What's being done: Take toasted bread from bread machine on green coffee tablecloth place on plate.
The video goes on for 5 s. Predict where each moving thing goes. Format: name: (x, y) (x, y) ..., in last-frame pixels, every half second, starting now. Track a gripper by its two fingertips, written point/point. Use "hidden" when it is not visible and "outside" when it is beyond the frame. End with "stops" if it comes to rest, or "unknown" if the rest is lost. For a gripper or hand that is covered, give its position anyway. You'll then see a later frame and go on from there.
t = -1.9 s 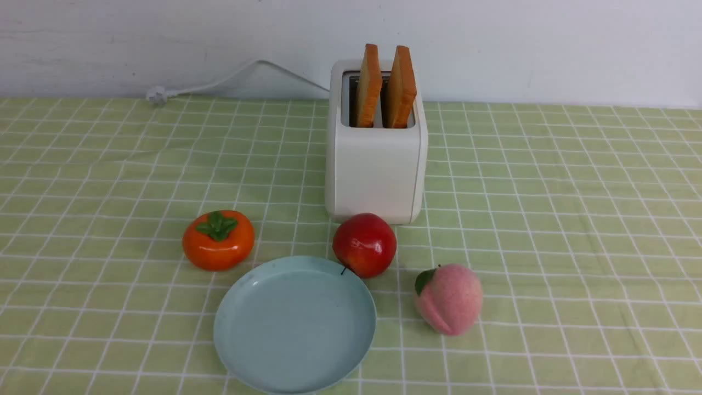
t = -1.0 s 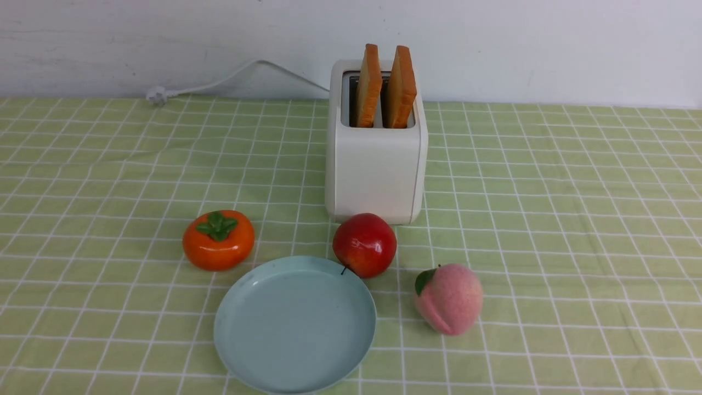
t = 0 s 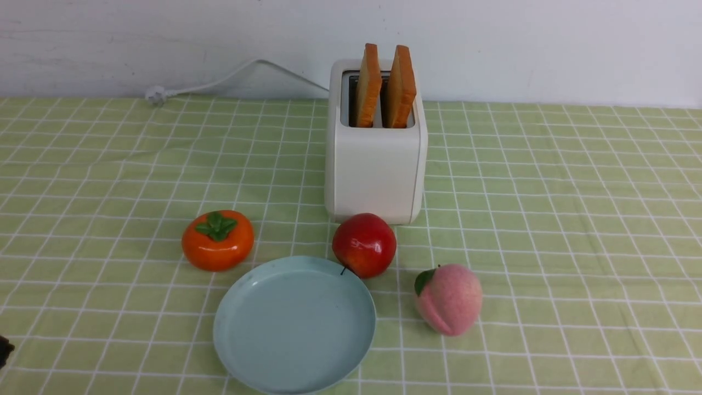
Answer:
toast slice: (369, 94) (369, 94) (369, 94) (370, 94) (371, 94) (375, 67) (381, 21) (360, 124) (336, 262) (330, 304) (308, 309)
robot's left gripper: outside (103, 323)/(103, 323) (267, 161)/(267, 161) (336, 101)/(363, 106) (362, 77)/(400, 82) (373, 82)/(385, 83) outside (395, 42)/(400, 42) (323, 228)/(328, 229) (325, 248)/(329, 248) (288, 254)/(292, 254)

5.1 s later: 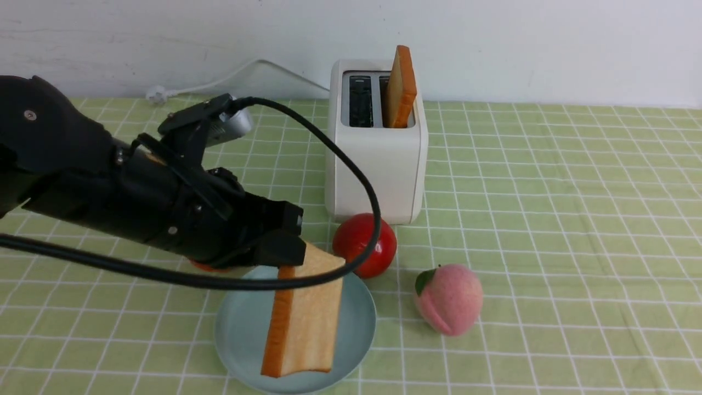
toast slice: (304, 311) (306, 320) (309, 330) (305, 345) stops
toast slice: (400, 94) (400, 94) (400, 94) (400, 94) (400, 94) (400, 94) (399, 90) (399, 86) (390, 105) (350, 221) (297, 301)
light blue plate: (295, 324) (299, 330) (303, 337) stops
red apple: (364, 245) (376, 252) (387, 259) stops
robot's left gripper: (293, 255)/(297, 255) (312, 273)/(316, 272) (293, 275)/(313, 274) (247, 244)/(296, 255) (167, 168)/(167, 168) (59, 325)/(59, 325) (50, 337)/(50, 337) (50, 338)/(50, 338) (51, 338)/(51, 338) (59, 354)/(59, 354) (70, 382)/(70, 382)
robot's right gripper: outside outside outside outside (651, 273)/(653, 272) (420, 135)/(424, 134) (385, 85)/(424, 81) (397, 95)/(411, 93) (410, 37)/(420, 37) (436, 94)/(446, 93) (288, 294)/(298, 293)

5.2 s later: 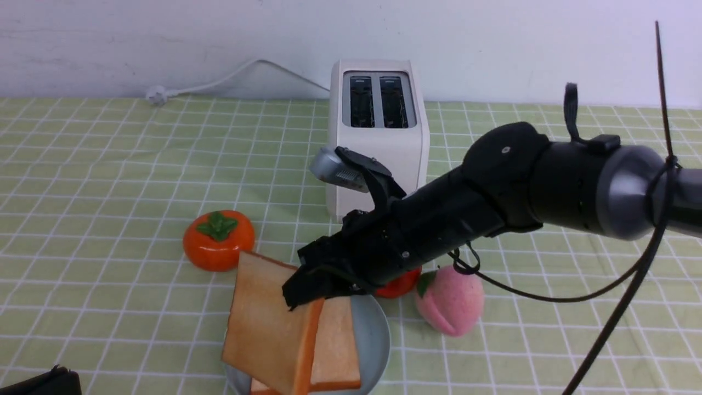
toast slice: (273, 324) (308, 341) stops
robot's left gripper: (70, 383)/(70, 383) (70, 383)/(70, 383) (38, 385)/(38, 385) outside outside outside outside outside outside outside outside
robot's right gripper: (287, 294)/(300, 294) (360, 268)/(391, 262) (602, 236)/(605, 235) outside outside outside outside stops

